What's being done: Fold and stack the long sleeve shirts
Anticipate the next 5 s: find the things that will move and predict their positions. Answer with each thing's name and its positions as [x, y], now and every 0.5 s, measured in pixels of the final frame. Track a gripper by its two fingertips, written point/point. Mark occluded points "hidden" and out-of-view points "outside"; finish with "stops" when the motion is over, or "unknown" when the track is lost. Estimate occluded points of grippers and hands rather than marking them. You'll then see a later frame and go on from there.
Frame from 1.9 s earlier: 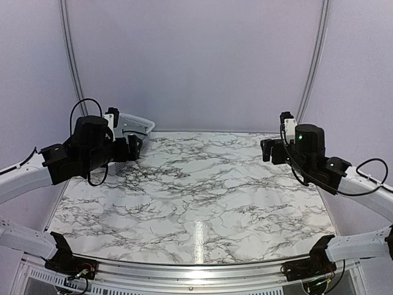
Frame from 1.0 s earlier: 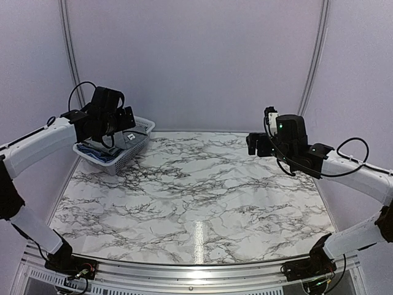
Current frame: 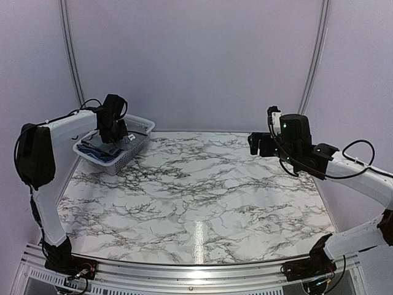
grey long sleeve shirt: [118, 138] [120, 135] [137, 125] [201, 147] [231, 189] [228, 218] stops
robot's left gripper: [118, 137]/[119, 136] [131, 113]/[131, 113] [154, 91]/[154, 91] [202, 45]/[202, 45] [195, 93]/[195, 93] [179, 134]/[196, 130] [179, 181]/[196, 184] [184, 202]/[197, 205] [190, 206]/[193, 207] [181, 201]/[181, 201] [178, 197]/[178, 197]
robot's right gripper: [249, 138]/[272, 138] [248, 138]/[271, 138] [240, 137]/[263, 135] [245, 125]/[269, 122] [246, 127]/[270, 125] [236, 156]/[257, 153] [240, 176]/[257, 175] [233, 181]/[248, 180] [230, 188]/[243, 186] [228, 195]/[238, 194] [226, 192]/[234, 192]

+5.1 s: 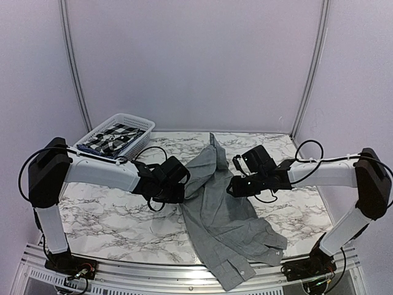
grey long sleeve shirt: [226, 216] [224, 214] [224, 203] [219, 191] [219, 192] [218, 193] [217, 194] [220, 204] [221, 208] stops
white laundry basket with shirts: [115, 143] [115, 143] [115, 143] [115, 143] [110, 143] [106, 142] [101, 142] stops
robot's left gripper: [177, 196]/[177, 196] [174, 191]/[174, 191] [153, 186]/[153, 186] [138, 170]/[139, 170] [136, 156]/[147, 155] [131, 149]/[143, 146] [135, 147]/[152, 145] [141, 195]/[158, 196] [153, 231]/[167, 233] [165, 234]/[166, 234] [143, 215]/[144, 216]
robot's right gripper: [227, 191]/[234, 190] [232, 192]/[232, 192] [267, 158]/[267, 158] [291, 145]/[291, 145] [261, 144]/[275, 145] [207, 171]/[221, 167] [207, 206]/[221, 199] [218, 221]/[232, 214] [216, 226]/[230, 219] [219, 225]/[233, 218] [221, 226]/[235, 220]

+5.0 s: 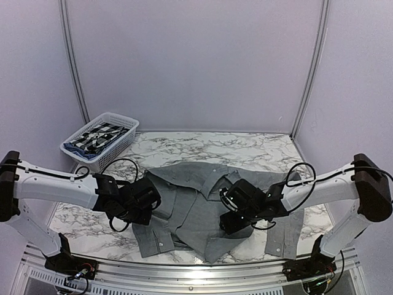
robot's left gripper: [143, 215]/[144, 215] [121, 206]/[121, 206] [123, 185]/[132, 185] [165, 202]/[172, 205] [182, 216]/[188, 218] [185, 221]/[190, 223] stops
robot's right gripper: [221, 226]/[235, 220] [229, 224]/[244, 218] [232, 208]/[250, 203] [244, 192]/[259, 191] [245, 193]/[257, 193] [249, 170]/[249, 170] [240, 141]/[245, 142] [240, 136]/[255, 137] [232, 176]/[243, 176] [230, 183]/[238, 182] [224, 167]/[233, 167]

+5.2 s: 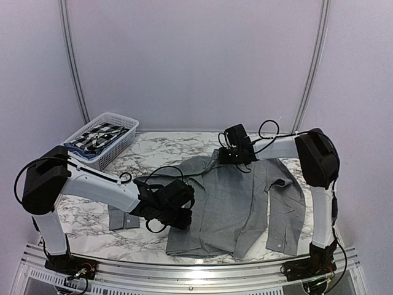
grey long sleeve shirt: [223, 200] [222, 195] [222, 195] [222, 195] [222, 195] [221, 194] stops
robot's left gripper: [185, 222]/[190, 224] [185, 222]/[190, 224] [184, 222]/[190, 223] [183, 222]/[189, 223] [158, 197]/[166, 197] [135, 193]/[143, 193] [131, 172]/[138, 172] [147, 164]/[159, 164] [183, 191]/[195, 190] [193, 202]/[200, 201] [184, 197]/[184, 197]
robot's right gripper: [220, 157]/[229, 157] [215, 135]/[229, 136] [217, 140]/[222, 140] [202, 150]/[207, 150] [203, 138]/[213, 140] [206, 152]/[218, 152] [212, 182]/[224, 180] [217, 194]/[229, 192] [225, 194]/[237, 193] stops

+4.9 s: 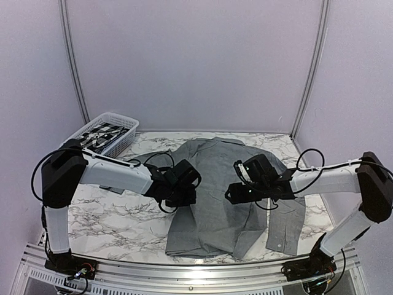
grey long sleeve shirt: [220, 193] [211, 191] [209, 191] [209, 191] [209, 191] [208, 191] [205, 192] [201, 193] stops
robot's left gripper: [189, 199]/[189, 199] [158, 182]/[158, 182] [147, 185]/[156, 184] [161, 204]/[173, 206] [170, 219]/[181, 223] [164, 217]/[165, 217] [125, 210]/[126, 210] [115, 207]/[130, 207] [170, 212]/[185, 219] [200, 235]/[208, 242] [213, 239]/[213, 239]
robot's right gripper: [226, 195]/[238, 194] [225, 198]/[238, 196] [226, 198]/[238, 196] [227, 200]/[239, 197] [227, 199]/[239, 197] [227, 199]/[239, 197] [227, 199]/[239, 197] [226, 205]/[238, 202] [229, 195]/[242, 193] [234, 188]/[246, 188] [233, 192]/[245, 192]

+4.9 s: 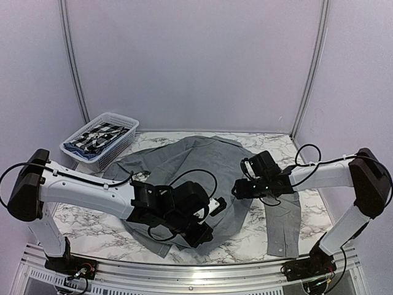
robot's left gripper: [212, 240]/[212, 240] [214, 240]/[214, 240] [206, 227]/[215, 237] [178, 200]/[190, 204] [178, 204]/[189, 206] [180, 194]/[191, 195] [156, 149]/[166, 147] [155, 160]/[164, 158] [150, 150]/[159, 147] [151, 141]/[164, 137] [159, 123]/[173, 120]
robot's right gripper: [233, 191]/[245, 191] [234, 193]/[245, 193] [235, 190]/[247, 190] [243, 179]/[255, 180] [234, 167]/[246, 168] [240, 165]/[250, 168] [239, 162]/[250, 164] [229, 165]/[240, 166] [229, 165]/[240, 166] [234, 165]/[246, 166] [262, 165]/[275, 169]

